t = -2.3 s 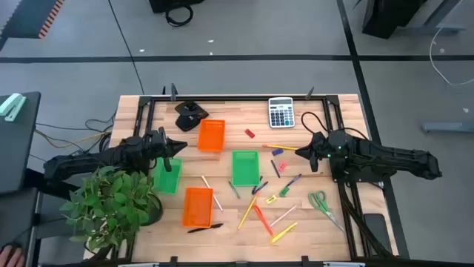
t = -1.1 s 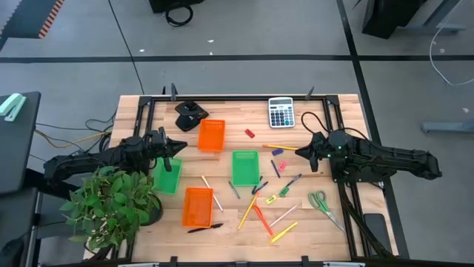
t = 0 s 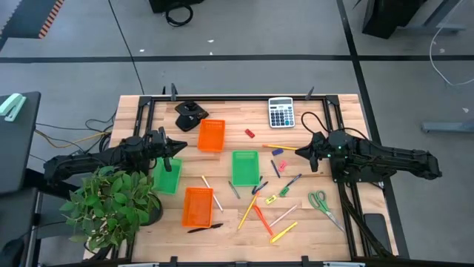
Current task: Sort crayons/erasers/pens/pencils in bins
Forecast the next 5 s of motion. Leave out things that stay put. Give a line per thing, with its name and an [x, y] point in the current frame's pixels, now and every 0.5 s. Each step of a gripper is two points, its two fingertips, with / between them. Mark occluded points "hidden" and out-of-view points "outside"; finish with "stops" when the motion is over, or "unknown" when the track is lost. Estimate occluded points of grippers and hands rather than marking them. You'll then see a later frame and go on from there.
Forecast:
robot's left gripper: [187, 144]/[187, 145] [185, 140]/[185, 142] [189, 145]/[189, 149] [191, 144]/[191, 148] [189, 143]/[189, 147] [203, 149]/[203, 154] [212, 153]/[213, 158] [215, 158]/[216, 162] [216, 158]/[216, 162] stops
robot's right gripper: [295, 152]/[295, 151] [294, 144]/[295, 144] [293, 140]/[293, 139] [291, 135]/[291, 134] [284, 148]/[284, 147] [280, 157]/[280, 156] [272, 148]/[273, 147] [268, 150]/[269, 142] [267, 148]/[268, 142] [264, 148]/[264, 143] [264, 148]/[264, 143]

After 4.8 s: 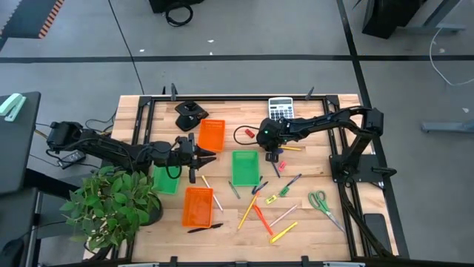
yellow pencil: [281, 147] [282, 144] [283, 142] [269, 147] [251, 156] [245, 161] [246, 164] stops
robot's left gripper: [216, 155]/[216, 158] [216, 155]/[216, 159] [215, 158]/[216, 161] [215, 163]/[215, 166] [214, 168]/[214, 172] [214, 171]/[214, 174] [214, 171]/[214, 174] [213, 176]/[213, 179] [212, 179]/[211, 182] [211, 180]/[211, 183] [210, 183]/[210, 185]
robot's right gripper: [263, 149]/[264, 144] [264, 147]/[265, 144] [265, 140]/[265, 139] [251, 123]/[251, 122] [236, 139]/[237, 138] [235, 146]/[236, 145] [236, 146]/[239, 144] [240, 144]/[244, 140] [272, 150]/[273, 143] [277, 152]/[277, 145] [276, 154]/[276, 148]

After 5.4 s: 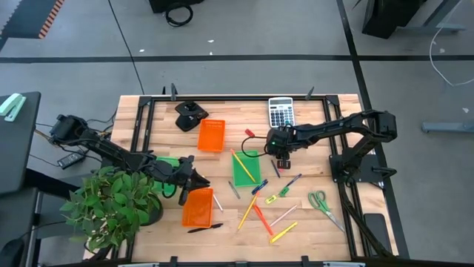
blue eraser: hidden hidden hidden hidden hidden hidden hidden hidden hidden [252, 136] [220, 136]
robot's right gripper: [277, 156]/[277, 150] [279, 160]/[279, 153] [279, 157]/[280, 153] [272, 152]/[272, 151] [279, 155]/[280, 152] [275, 156]/[276, 148] [274, 157]/[275, 150] [276, 157]/[277, 152] [274, 151]/[275, 149] [249, 142]/[249, 138] [215, 138]/[216, 135]

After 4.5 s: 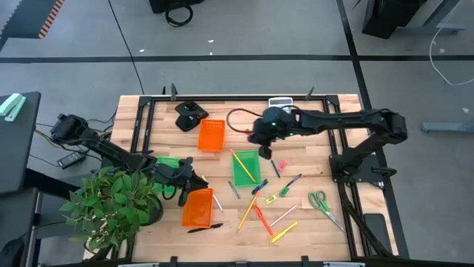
blue eraser: [252, 136] [220, 136] hidden [218, 138] stops
robot's right gripper: [249, 142]/[249, 138] [215, 138]/[216, 135] [215, 134]/[216, 130] [218, 127]/[220, 119] [245, 127]/[248, 121] [248, 132]/[252, 125] [246, 133]/[250, 126] [249, 137]/[253, 130] [248, 136]/[251, 129] [248, 134]/[249, 131] [240, 127]/[241, 124]

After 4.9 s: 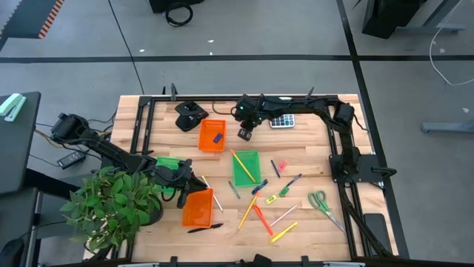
robot's left gripper: [207, 187]/[206, 189] [206, 187]/[206, 189] [209, 187]/[208, 189] [209, 188]/[208, 190] [207, 191]/[207, 193] [209, 177]/[208, 180] [213, 161]/[212, 166] [214, 149]/[215, 158] [215, 148]/[216, 157] [214, 140]/[216, 149] [212, 129]/[215, 137]
robot's right gripper: [242, 128]/[243, 125] [219, 124]/[220, 121] [209, 125]/[211, 120] [215, 136]/[218, 129] [263, 159]/[267, 151] [286, 184]/[289, 176] [284, 192]/[283, 184] [280, 198]/[277, 189] [282, 196]/[280, 187] [281, 197]/[280, 190] [280, 196]/[280, 195]

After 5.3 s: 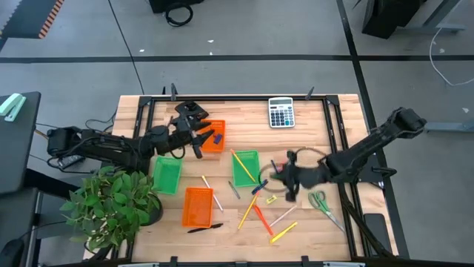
green eraser: [273, 174] [245, 130] [214, 131] [212, 129] hidden [206, 145] stops
robot's left gripper: [212, 124]/[215, 131] [210, 131]/[211, 139] [208, 135]/[209, 142] [206, 127]/[208, 133] [205, 125]/[208, 130] [206, 127]/[208, 133] stops
robot's right gripper: [269, 175]/[269, 174] [239, 131]/[239, 129] [211, 131]/[212, 130] [209, 130]/[210, 127] [209, 132]/[211, 124] [221, 120]/[225, 112] [255, 140]/[258, 132] [273, 165]/[278, 158] [271, 166]/[277, 160] [276, 168]/[278, 167] [280, 165]/[280, 165]

